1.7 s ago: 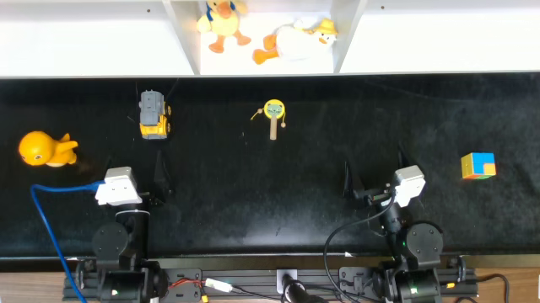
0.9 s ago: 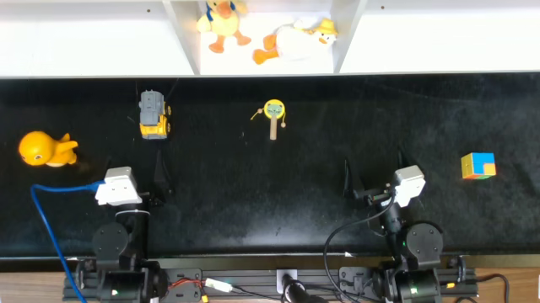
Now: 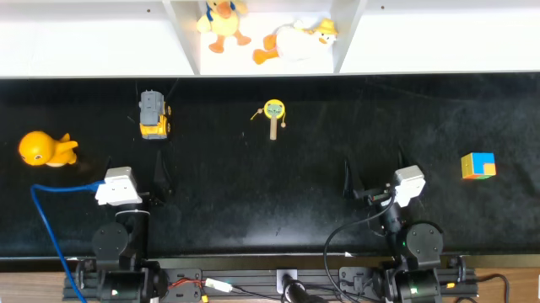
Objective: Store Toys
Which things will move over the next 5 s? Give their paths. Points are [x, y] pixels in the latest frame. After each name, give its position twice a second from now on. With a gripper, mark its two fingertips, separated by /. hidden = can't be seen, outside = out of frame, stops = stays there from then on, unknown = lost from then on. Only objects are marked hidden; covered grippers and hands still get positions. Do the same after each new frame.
robot's left gripper: [113, 159]/[158, 153] [113, 158]/[157, 153] [96, 172]/[141, 159] [31, 192]/[80, 160] [37, 175]/[86, 145] outside/[34, 180] outside/[33, 171] [0, 172]/[44, 149] [14, 159]/[56, 142] [26, 157]/[57, 145] [30, 152]/[47, 145]

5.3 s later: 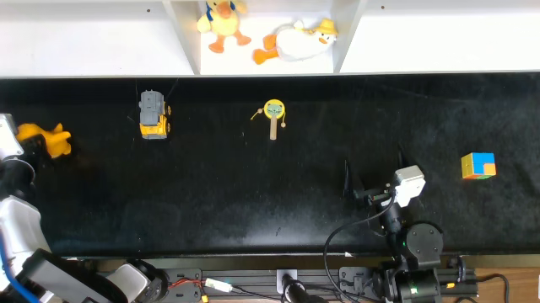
orange dinosaur toy: [40, 141] [33, 96] [33, 61] [36, 50] [36, 47] [39, 45] [42, 44] [42, 42] stops
robot's left gripper: [28, 144]/[40, 139] [19, 99]/[33, 96] [24, 64]/[36, 62] [26, 55]/[37, 52] [20, 49]/[31, 45] [26, 50]/[38, 46] [28, 48]/[39, 44] [27, 45]/[42, 40] [23, 45]/[53, 36] [19, 48]/[59, 36] [7, 63]/[53, 49]

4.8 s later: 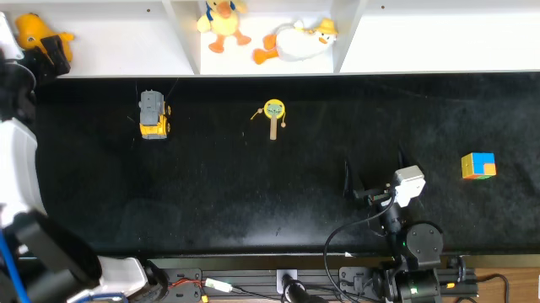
yellow and grey toy truck: [154, 115] [154, 115] [154, 115] [154, 115] [154, 115] [154, 115] [153, 115] [152, 114] [151, 113] [135, 99] [132, 84]
robot's left gripper: [11, 54]/[56, 41] outside/[41, 69] [30, 117]/[78, 103] [105, 115]/[148, 114] [124, 119]/[163, 114] [135, 119]/[173, 115] [136, 121]/[169, 117] [141, 118]/[162, 115] [142, 118]/[163, 114] [122, 102]/[147, 98] [124, 75]/[148, 72]

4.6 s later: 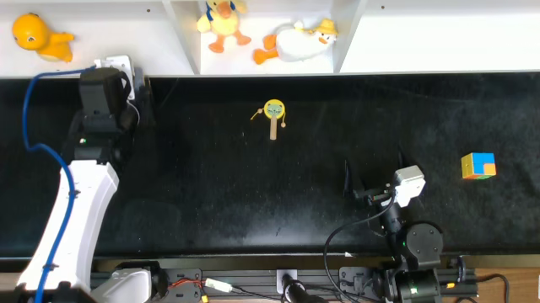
yellow and grey toy truck: [132, 95] [132, 81] [132, 68] [133, 59] [135, 55] stops
robot's left gripper: [120, 94]/[146, 91] [120, 73]/[144, 69] [120, 65]/[144, 62] [120, 58]/[144, 56] [120, 57]/[149, 55] [115, 55]/[152, 53] [105, 63]/[150, 61] [97, 106]/[146, 103] [87, 127]/[139, 123] [98, 136]/[146, 132] [108, 168]/[153, 161]

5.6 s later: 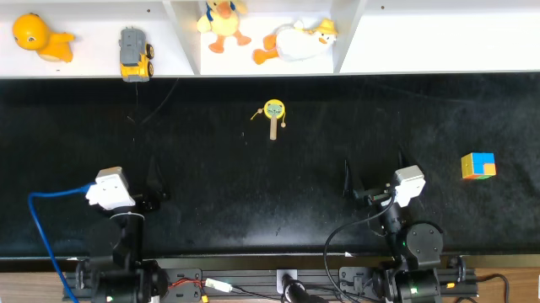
robot's right gripper: [349, 159]/[392, 148] [349, 159]/[392, 148] [349, 159]/[392, 148] [349, 159]/[392, 148] [349, 159]/[392, 148] [345, 161]/[387, 149] [332, 171]/[364, 157] [323, 153]/[360, 139] [302, 137]/[339, 117] [271, 155]/[305, 132] [257, 135]/[292, 117]

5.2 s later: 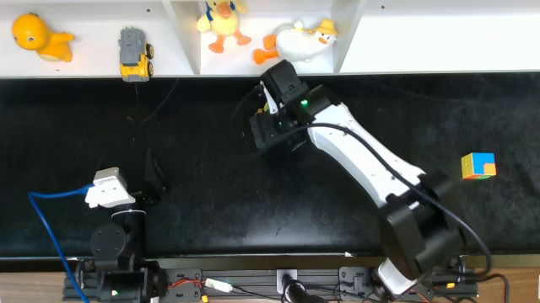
yellow rattle drum: [273, 115] [273, 115] [273, 115] [273, 115] [269, 118] [264, 125] [293, 131] [369, 127] [410, 94] [386, 77] [390, 51]
robot's right gripper: [258, 137]/[291, 123] [257, 137]/[286, 131] [262, 136]/[278, 133] [268, 135]/[273, 134] [272, 137]/[272, 137] [275, 140]/[275, 140] [292, 157]/[292, 157] [372, 155]/[372, 155] [401, 114]/[401, 114] [383, 99]/[383, 99] [389, 73]/[389, 73]

